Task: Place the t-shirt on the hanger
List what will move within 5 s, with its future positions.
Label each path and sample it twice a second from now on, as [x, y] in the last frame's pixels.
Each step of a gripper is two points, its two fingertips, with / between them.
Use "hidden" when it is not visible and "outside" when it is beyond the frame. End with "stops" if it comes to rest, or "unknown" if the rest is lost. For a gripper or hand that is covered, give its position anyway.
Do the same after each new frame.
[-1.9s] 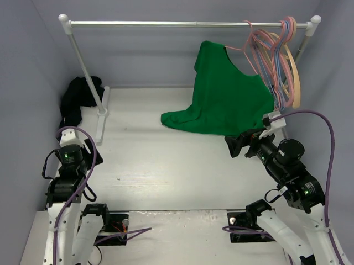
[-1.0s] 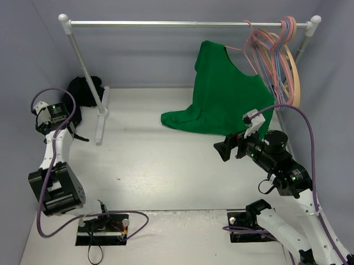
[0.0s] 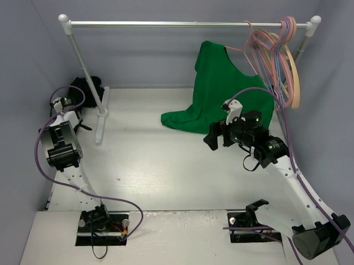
black t-shirt: [79, 103] [63, 109] [126, 130] [162, 138] [160, 152] [160, 152] [159, 149] [146, 119] [154, 148] [156, 157] [154, 157]
robot's left gripper: [73, 128]/[73, 128] [41, 76]/[42, 76] [123, 80]/[123, 80] [144, 113]/[146, 113] [124, 161]/[132, 158] [123, 178]/[129, 172] [122, 172]/[122, 172] [100, 93]/[100, 93] [129, 119]/[129, 119] [135, 146]/[135, 146] [124, 143]/[124, 143]
robot's right gripper: [204, 140]/[220, 131] [210, 141]/[226, 129] [212, 144]/[228, 132] [206, 143]/[220, 133] [181, 148]/[192, 140] [165, 158]/[174, 149] [164, 153]/[165, 153] [163, 103]/[163, 103] [186, 132]/[186, 132] [174, 156]/[182, 149] [166, 161]/[170, 156]

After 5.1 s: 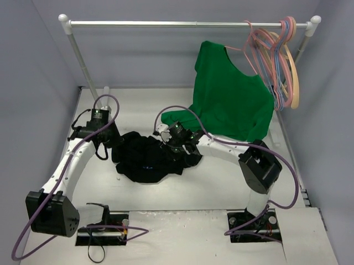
black t-shirt: [154, 157] [144, 135] [148, 131] [162, 152] [165, 157] stops
robot's left gripper: [124, 142]/[124, 142] [109, 107]/[109, 107] [112, 97]/[112, 97] [138, 138]/[139, 137] [128, 117]/[139, 114] [117, 130]/[129, 128] [119, 136]/[131, 135] [121, 137]/[132, 136] stops
robot's right gripper: [167, 158]/[168, 157] [164, 115]/[164, 115] [195, 113]/[195, 113] [199, 135]/[199, 135] [204, 112]/[213, 108] [253, 62]/[255, 61] [270, 66]/[274, 66] [269, 66]/[273, 66] [268, 69]/[271, 69] [267, 69]/[268, 69] [271, 62]/[271, 62]

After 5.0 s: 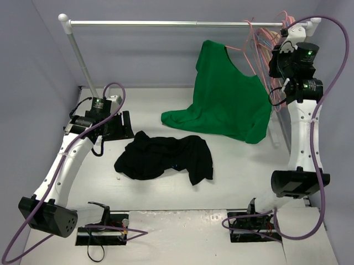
black t-shirt: [165, 157] [165, 157] [165, 157] [165, 157] [165, 157] [165, 157] [165, 155] [164, 154] [164, 154] [161, 147] [157, 143]
pink hanger: [274, 61] [274, 74] [277, 88] [249, 107] [225, 116] [210, 126] [200, 136] [193, 140] [186, 141] [179, 127] [183, 111]
robot's left gripper: [122, 137]/[133, 136] [123, 138]/[134, 137] [124, 139]/[135, 137] [132, 143]/[143, 143] [135, 147]/[146, 148] [142, 147]/[145, 147] [142, 128]/[142, 128] [142, 127]/[142, 127] [146, 127]/[146, 127] [156, 113]/[156, 113] [152, 103]/[153, 103]
robot's right gripper: [270, 63]/[271, 63] [275, 83]/[275, 83] [281, 104]/[282, 104] [258, 123]/[258, 122] [234, 127]/[235, 126] [222, 130]/[223, 130] [212, 139]/[213, 139] [207, 144]/[208, 143] [198, 145]/[198, 144] [191, 131]/[192, 131] [198, 115]/[199, 114]

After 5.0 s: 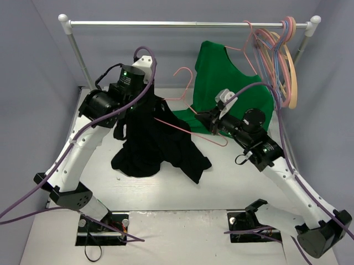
black t-shirt: [157, 142] [156, 145] [156, 147] [156, 146] [156, 144] [156, 143] [155, 142] [155, 146] [156, 151] stops
pink hanger: [183, 110] [186, 117] [187, 120] [183, 118] [178, 117] [174, 116] [171, 118] [168, 121] [165, 129] [164, 133] [163, 134]
robot's left gripper: [154, 101]/[155, 101] [148, 109]/[149, 109] [148, 111]/[148, 111] [150, 105]/[151, 105] [156, 106]/[156, 106] [166, 110]/[166, 110] [168, 109]/[168, 109] [163, 108]/[168, 110] [139, 116]/[148, 119] [138, 118]/[146, 120] [141, 124]/[145, 125]
robot's right gripper: [196, 114]/[196, 114] [206, 128]/[206, 128] [202, 122]/[203, 121] [197, 123]/[197, 123] [191, 121]/[191, 120] [187, 117]/[187, 117] [185, 116]/[185, 116] [182, 121]/[182, 121] [179, 127]/[179, 126] [176, 132]/[177, 132] [176, 133]/[176, 132]

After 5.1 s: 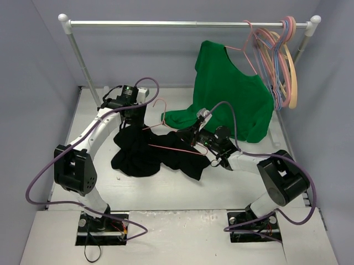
pink hanger: [163, 134] [161, 136] [159, 136] [157, 140] [157, 140] [157, 139] [157, 137] [158, 135] [160, 132] [159, 121] [142, 121]
robot's left gripper: [142, 124]/[144, 125] [147, 128]/[147, 128] [154, 131]/[154, 131] [142, 130]/[148, 132] [138, 132]/[144, 133] [144, 133]/[149, 136] [148, 132]/[150, 133] [150, 130]/[154, 133] [156, 127]/[156, 128] [154, 114]/[155, 115] [148, 114]/[148, 114]
robot's right gripper: [176, 133]/[176, 132] [174, 133]/[175, 132] [172, 134]/[172, 134] [169, 138]/[170, 137] [169, 137]/[169, 137] [168, 136]/[169, 136] [169, 133]/[169, 133] [171, 132]/[171, 131] [175, 127]/[175, 126] [178, 111]/[180, 108] [187, 102]/[194, 97]

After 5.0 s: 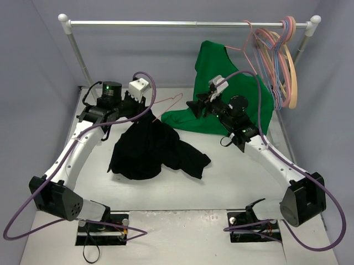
black t-shirt: [154, 147] [153, 147] [153, 148] [155, 147] [157, 143] [155, 128] [155, 124] [160, 141] [164, 141] [165, 142] [164, 145]
pink hanger: [143, 120] [140, 123] [141, 126] [142, 133] [140, 131] [146, 109] [158, 99] [165, 123] [162, 123] [163, 125] [164, 130]
robot's left gripper: [148, 113]/[149, 114] [143, 116]/[143, 116] [139, 123]/[140, 123] [140, 137]/[140, 137] [135, 131]/[136, 131] [146, 101]/[147, 102] [156, 95]/[156, 96] [163, 120]/[164, 121] [159, 121]/[159, 121] [159, 124]/[159, 124] [158, 128]/[159, 128]
robot's right gripper: [187, 102]/[195, 96] [163, 130]/[168, 126] [162, 132]/[162, 132] [180, 113]/[180, 113] [181, 106]/[181, 106] [174, 86]/[174, 86] [179, 84]/[179, 84] [179, 103]/[180, 102] [184, 104]/[191, 96] [195, 97]/[199, 86] [190, 106]/[192, 96]

